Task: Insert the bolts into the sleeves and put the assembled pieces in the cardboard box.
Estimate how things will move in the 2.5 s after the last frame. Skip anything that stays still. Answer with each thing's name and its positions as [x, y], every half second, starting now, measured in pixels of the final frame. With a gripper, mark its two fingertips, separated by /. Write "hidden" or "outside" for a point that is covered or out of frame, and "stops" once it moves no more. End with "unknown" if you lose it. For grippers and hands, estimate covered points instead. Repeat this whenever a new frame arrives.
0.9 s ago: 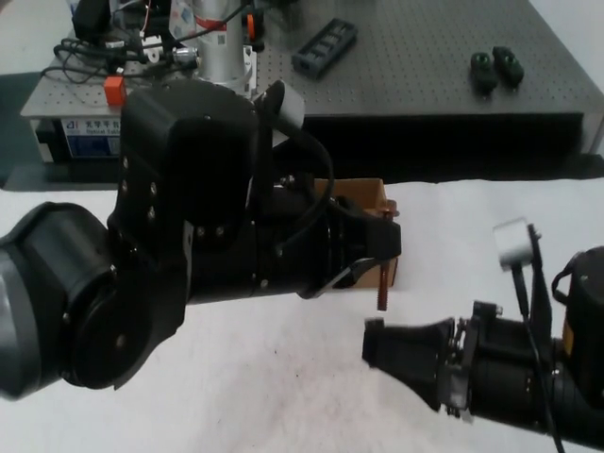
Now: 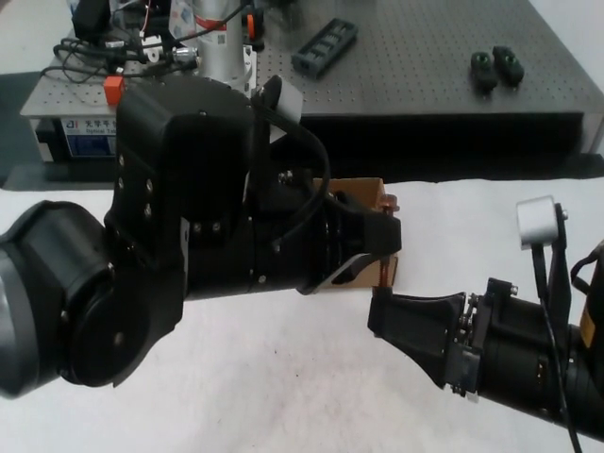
bolt with black sleeve: [387, 249] [379, 215] [371, 180] [360, 224] [352, 243] [350, 244]
left gripper: [401, 235]/[395, 239] [353, 287]/[341, 269] [304, 340]/[286, 300] [195, 417]/[179, 424] [133, 449]/[122, 451] [106, 451]/[98, 451]
right gripper: [370, 314]/[374, 302] [361, 249]/[367, 245] [352, 184]/[361, 189] [328, 196]/[362, 208] [330, 200]/[367, 214] [421, 312]/[432, 342]

